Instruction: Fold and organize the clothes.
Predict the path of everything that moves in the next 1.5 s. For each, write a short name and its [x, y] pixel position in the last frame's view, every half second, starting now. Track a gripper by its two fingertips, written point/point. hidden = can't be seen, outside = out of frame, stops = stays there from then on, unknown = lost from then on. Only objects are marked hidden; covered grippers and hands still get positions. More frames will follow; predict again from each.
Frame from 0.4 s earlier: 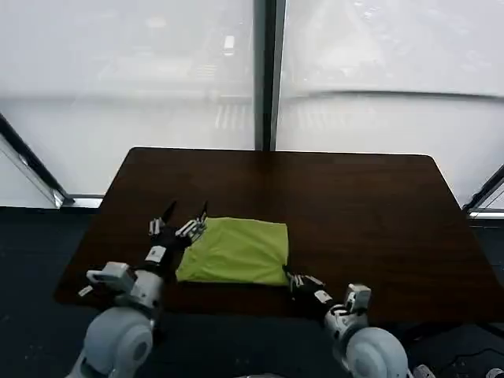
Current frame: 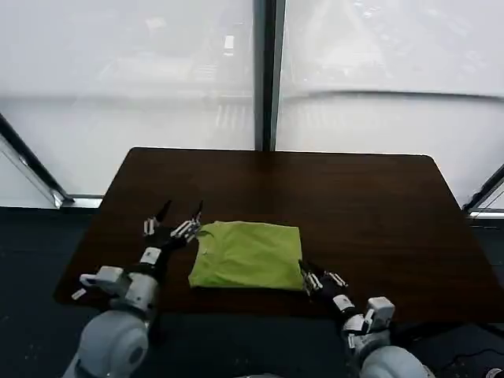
left gripper: [171, 199]/[202, 200] [154, 220]/[187, 226] [143, 255]/[176, 263] [140, 259]/[174, 265]
right gripper: [299, 259]/[308, 261] [347, 237]/[388, 234] [350, 280]/[393, 278] [344, 284]/[386, 283]

